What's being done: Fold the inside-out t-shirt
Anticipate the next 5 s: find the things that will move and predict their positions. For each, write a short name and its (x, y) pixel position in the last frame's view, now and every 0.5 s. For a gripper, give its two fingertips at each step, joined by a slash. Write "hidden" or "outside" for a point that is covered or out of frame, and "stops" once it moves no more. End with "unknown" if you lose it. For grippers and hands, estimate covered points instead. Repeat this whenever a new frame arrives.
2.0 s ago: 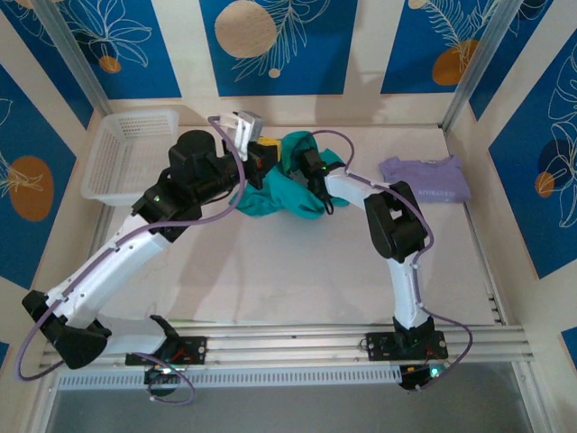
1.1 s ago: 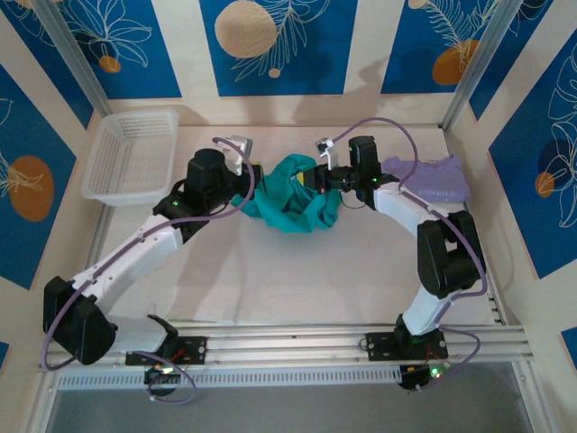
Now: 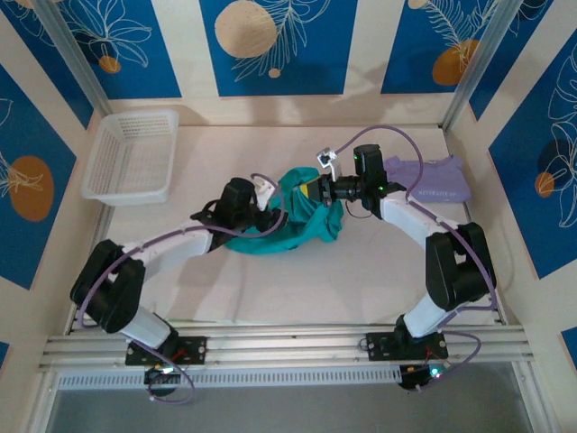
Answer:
teal t-shirt: (287, 217) (289, 209) (283, 217) (285, 227) (286, 228) (288, 220) (276, 234) (275, 236) (282, 206) (281, 211) (289, 236)
robot's left gripper: (270, 204)/(285, 213) (266, 174)/(266, 174) (251, 171)/(251, 171) (234, 203)/(250, 205) (283, 208)/(291, 217) (289, 196)/(289, 196) (282, 200)/(282, 200) (282, 202)/(282, 202) (274, 182)/(274, 182) (281, 154)/(281, 154) (292, 192)/(292, 192)
robot's right gripper: (301, 188)/(302, 187) (307, 180)/(307, 180) (306, 192)/(307, 191) (300, 197)/(300, 196) (300, 196)/(300, 195) (311, 181)/(314, 179) (314, 194)/(327, 188) (298, 188)/(311, 184) (318, 155)/(318, 155) (329, 148)/(334, 148) (303, 211)/(315, 202)

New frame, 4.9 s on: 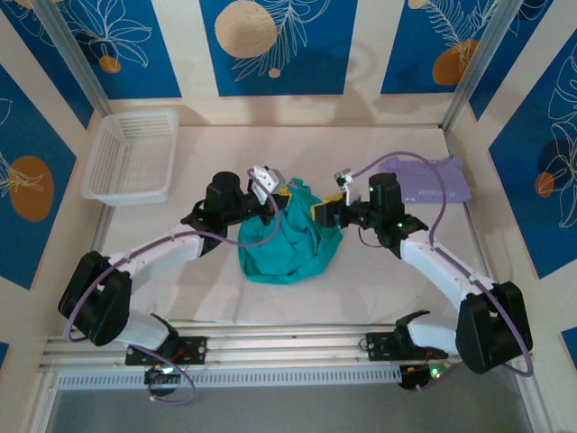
teal t-shirt: (288, 237) (290, 233) (294, 224) (287, 203) (286, 205) (288, 214) (287, 215) (283, 213) (281, 220) (280, 222) (277, 225)
robot's left gripper: (292, 191)/(292, 191) (278, 192)/(285, 200) (279, 207)/(283, 209) (232, 186)/(232, 186) (221, 216)/(236, 216) (268, 211)/(281, 217) (265, 172)/(265, 172) (266, 170)/(266, 170) (266, 174)/(266, 174) (263, 179)/(263, 179) (234, 197)/(246, 202)
robot's right gripper: (313, 207)/(325, 200) (300, 198)/(300, 197) (303, 185)/(303, 184) (309, 158)/(309, 158) (306, 225)/(306, 224) (310, 225)/(310, 225) (321, 198)/(321, 198) (325, 220)/(336, 216) (299, 208)/(310, 197) (281, 192)/(282, 192) (250, 189)/(250, 188)

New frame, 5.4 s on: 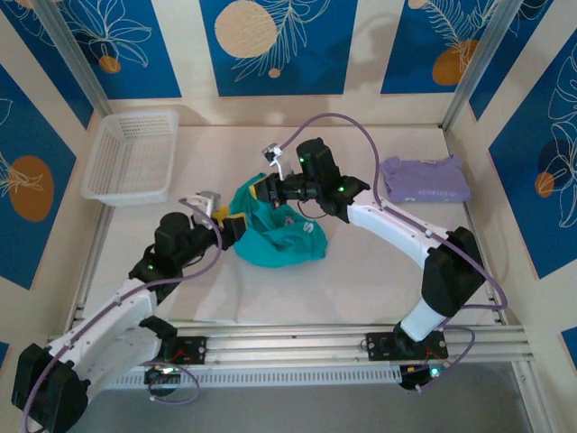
teal t-shirt: (274, 228) (275, 225) (275, 221) (274, 218) (271, 215) (264, 210) (261, 206) (262, 204) (266, 204) (270, 209) (275, 214)
robot's left gripper: (230, 209)/(245, 215) (259, 204)/(268, 207) (258, 193)/(258, 193) (259, 194)/(259, 194) (248, 160)/(248, 160) (259, 161)/(259, 161) (218, 226)/(233, 228) (257, 221)/(270, 229) (241, 175)/(241, 175) (216, 195)/(216, 195) (213, 226)/(231, 226)
robot's right gripper: (251, 188)/(252, 188) (250, 184)/(251, 183) (297, 187)/(308, 186) (296, 218)/(297, 218) (301, 156)/(302, 156) (313, 179)/(323, 178) (293, 210)/(305, 208) (286, 225)/(294, 225) (317, 183)/(318, 183) (335, 197)/(335, 196) (317, 212)/(317, 212)

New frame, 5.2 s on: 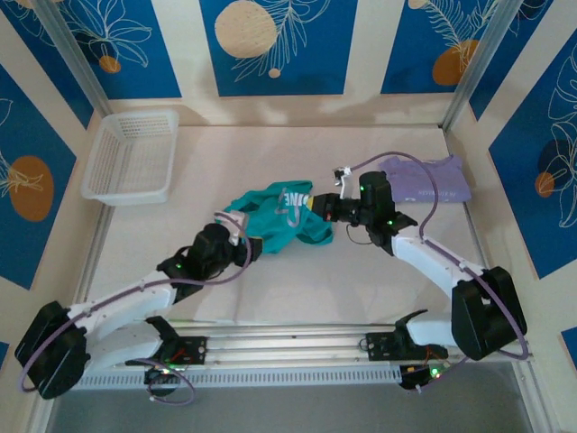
teal t-shirt: (277, 216) (276, 215) (300, 222) (324, 229) (328, 235) (327, 236) (326, 235) (324, 234) stops
robot's left gripper: (243, 233)/(258, 238) (278, 236)/(285, 239) (297, 202)/(297, 202) (269, 190)/(269, 190) (271, 209)/(271, 209) (272, 210)/(273, 210) (258, 199)/(258, 199) (239, 201)/(255, 208) (274, 225)/(281, 230) (279, 215)/(284, 218) (286, 210)/(286, 210)
robot's right gripper: (309, 201)/(309, 201) (301, 192)/(301, 193) (335, 165)/(335, 165) (333, 177)/(334, 177) (318, 208)/(329, 205) (285, 236)/(299, 224) (288, 216)/(288, 215) (291, 211)/(291, 211) (292, 211)/(292, 211) (294, 211)/(294, 210) (301, 205)/(301, 205)

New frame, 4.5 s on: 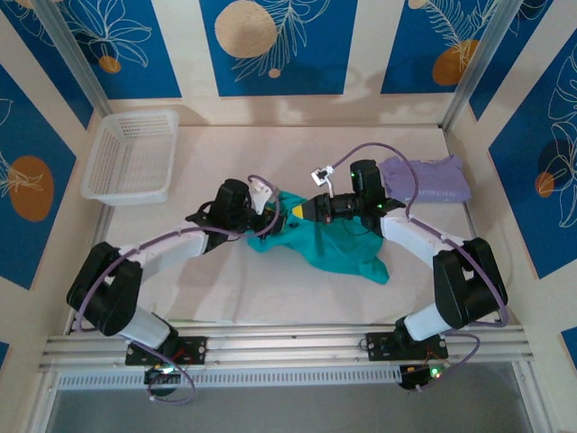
robot's left gripper: (278, 216)/(284, 219) (286, 210)/(286, 210) (285, 208)/(285, 208) (284, 210)/(284, 210) (283, 211)/(283, 211) (273, 208)/(273, 208) (259, 208)/(267, 213) (271, 213)/(280, 219) (287, 214)/(287, 214) (286, 218)/(286, 218) (284, 219)/(284, 219)
robot's right gripper: (294, 211)/(294, 210) (300, 206)/(301, 206) (310, 199)/(320, 197) (296, 223)/(302, 219) (296, 222)/(302, 218) (296, 211)/(296, 211) (295, 207)/(296, 207) (296, 206)/(296, 206) (312, 201)/(312, 201) (315, 210)/(319, 208) (299, 223)/(306, 218)

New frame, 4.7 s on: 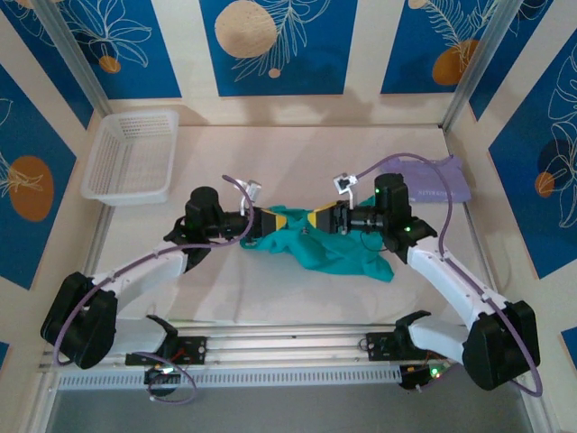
robot's left gripper: (284, 219)/(284, 219) (284, 219)/(284, 219) (277, 212)/(277, 212) (276, 210)/(276, 210) (276, 210)/(276, 210) (276, 210)/(276, 210) (275, 211)/(276, 211) (272, 216)/(278, 223) (271, 215)/(280, 225) (285, 219)/(285, 219) (278, 218)/(278, 218)
robot's right gripper: (309, 216)/(314, 212) (300, 220)/(302, 219) (315, 212)/(315, 212) (310, 220)/(315, 217) (300, 223)/(305, 216) (286, 222)/(291, 217) (285, 215)/(285, 215) (285, 202)/(285, 201) (283, 204)/(283, 204) (293, 200)/(294, 200) (303, 217)/(309, 210)

